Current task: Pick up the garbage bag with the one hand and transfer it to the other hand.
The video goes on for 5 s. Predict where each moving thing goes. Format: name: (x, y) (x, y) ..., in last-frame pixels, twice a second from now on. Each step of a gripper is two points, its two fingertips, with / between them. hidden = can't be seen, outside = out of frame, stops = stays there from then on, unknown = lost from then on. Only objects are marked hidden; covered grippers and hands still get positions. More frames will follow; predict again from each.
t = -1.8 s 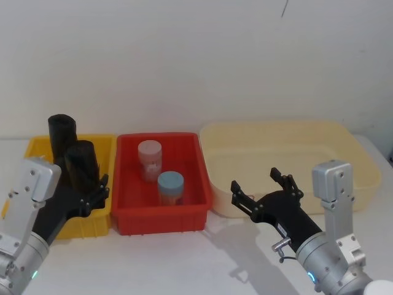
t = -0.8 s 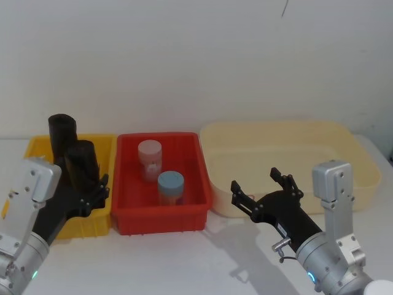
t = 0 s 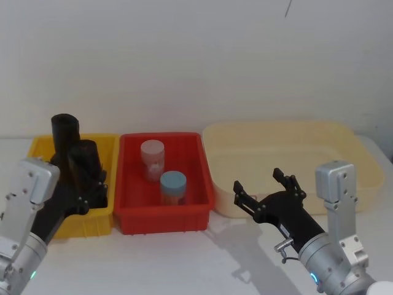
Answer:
black garbage bag roll: (86, 175) (86, 175) (86, 175) (87, 174) (87, 174) (90, 165) (94, 142) (120, 124) (171, 124) (211, 133) (226, 137)
robot's left gripper: (61, 154)/(104, 172) (48, 160)/(92, 176) (53, 161)/(96, 175) (65, 150)/(105, 166) (77, 148)/(109, 161) (87, 149)/(107, 157) (91, 121)/(111, 130) (119, 89)/(139, 103) (179, 93)/(197, 108) (224, 104)/(240, 119) (235, 108)/(250, 122)

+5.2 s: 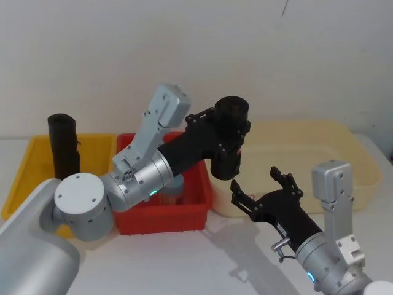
black garbage bag roll: (228, 138) (231, 139) (232, 139) (232, 139) (232, 139) (232, 139) (231, 139) (234, 138) (253, 129) (288, 120) (294, 133)
robot's left gripper: (236, 108)/(252, 123) (238, 109)/(254, 123) (239, 109)/(254, 123) (239, 109)/(254, 123) (239, 109)/(254, 123) (239, 109)/(254, 123) (239, 109)/(255, 123) (232, 103)/(261, 130) stops
robot's right gripper: (233, 180)/(272, 167) (228, 178)/(268, 162) (220, 173)/(260, 157) (213, 165)/(252, 151) (202, 157)/(240, 144) (201, 149)/(230, 140) (204, 146)/(224, 140) (205, 146)/(225, 139) (226, 136)/(245, 131) (264, 122)/(284, 120) (280, 124)/(309, 121)

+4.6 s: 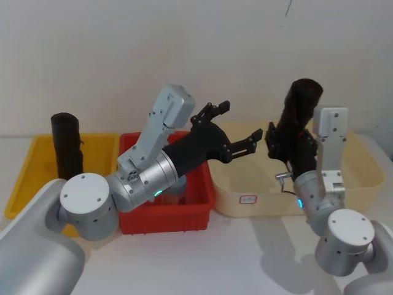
black garbage bag roll: (295, 119) (294, 136) (292, 154) (289, 161) stops
robot's left gripper: (231, 102)/(262, 131) (231, 103)/(262, 131) (224, 102)/(256, 130) (188, 103)/(224, 130) (128, 122)/(170, 146) (92, 136)/(139, 160) (81, 140)/(130, 164) (78, 141)/(127, 165) stops
robot's right gripper: (271, 122)/(290, 120) (279, 123)/(311, 119) (265, 104)/(305, 94) (229, 125)/(267, 108) (194, 163)/(230, 140) (178, 177)/(213, 154) (168, 183)/(201, 160) (157, 190)/(189, 165) (151, 191)/(183, 167) (155, 181)/(187, 160) (155, 183)/(186, 162)

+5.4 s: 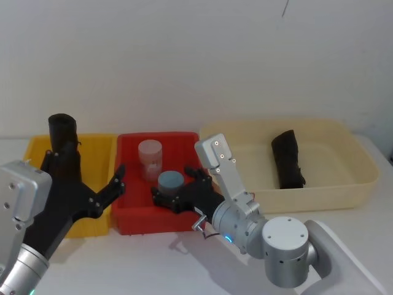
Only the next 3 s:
jar with blue lid: (171, 189) (171, 189) (176, 188) (177, 177) (188, 151) (216, 137) (244, 156)
robot's right gripper: (152, 186)/(184, 166) (154, 187)/(186, 169) (160, 184)/(186, 171) (162, 173)/(184, 163) (169, 141)/(193, 131) (210, 111)/(235, 103) (236, 127)/(260, 119)

